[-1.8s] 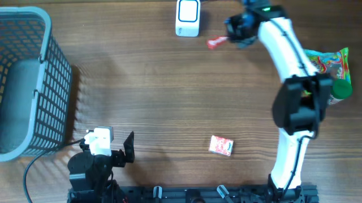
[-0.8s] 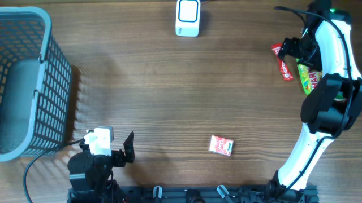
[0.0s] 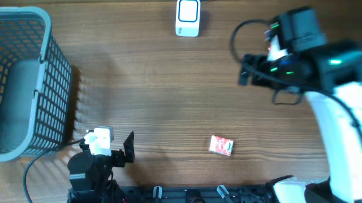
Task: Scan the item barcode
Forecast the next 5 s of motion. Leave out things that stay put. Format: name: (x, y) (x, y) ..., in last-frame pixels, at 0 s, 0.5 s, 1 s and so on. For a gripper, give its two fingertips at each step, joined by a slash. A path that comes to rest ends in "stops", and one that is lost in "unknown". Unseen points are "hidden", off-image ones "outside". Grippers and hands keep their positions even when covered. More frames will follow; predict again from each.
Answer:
small red and white packet: (221, 145) (222, 146) (222, 147) (186, 123) (159, 102) (149, 83) (150, 85) (154, 70) (159, 19) (169, 12) (174, 11)
robot's right gripper: (239, 76)/(274, 82) (196, 130)/(218, 133) (218, 146)/(220, 146) (179, 122)/(180, 122) (154, 114)/(154, 113) (147, 84)/(147, 83) (148, 86)/(148, 84) (154, 68)/(155, 69) (171, 20)/(171, 22) outside (178, 10)/(177, 12)

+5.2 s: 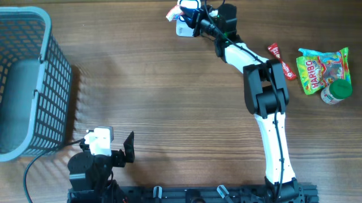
small red and white packet: (175, 12) (186, 7) (188, 7) (208, 9) (253, 5) hidden hidden (355, 62) stops
robot's right gripper: (181, 10)/(180, 11) (194, 1)/(193, 2) (190, 7)/(190, 9) outside (278, 8)/(278, 10) (356, 40)/(356, 41) (361, 56)/outside outside outside (357, 61)/outside (346, 70)/outside

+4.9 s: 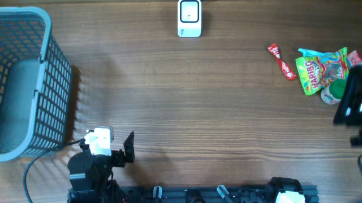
robot's left gripper: (102, 131)/(131, 134) (102, 131)/(131, 134) (102, 131)/(131, 134) (102, 131)/(131, 134) (102, 131)/(132, 134) (102, 131)/(132, 134) (102, 131)/(131, 134) (102, 131)/(131, 134) (93, 115)/(125, 118) (102, 106)/(133, 111) (100, 106)/(131, 110)
robot's right gripper: (357, 62)/outside (317, 82)/outside (307, 133)/outside (279, 137)/(334, 112) (257, 120)/(298, 101) (262, 100)/(295, 97) (259, 104)/(290, 102) stops

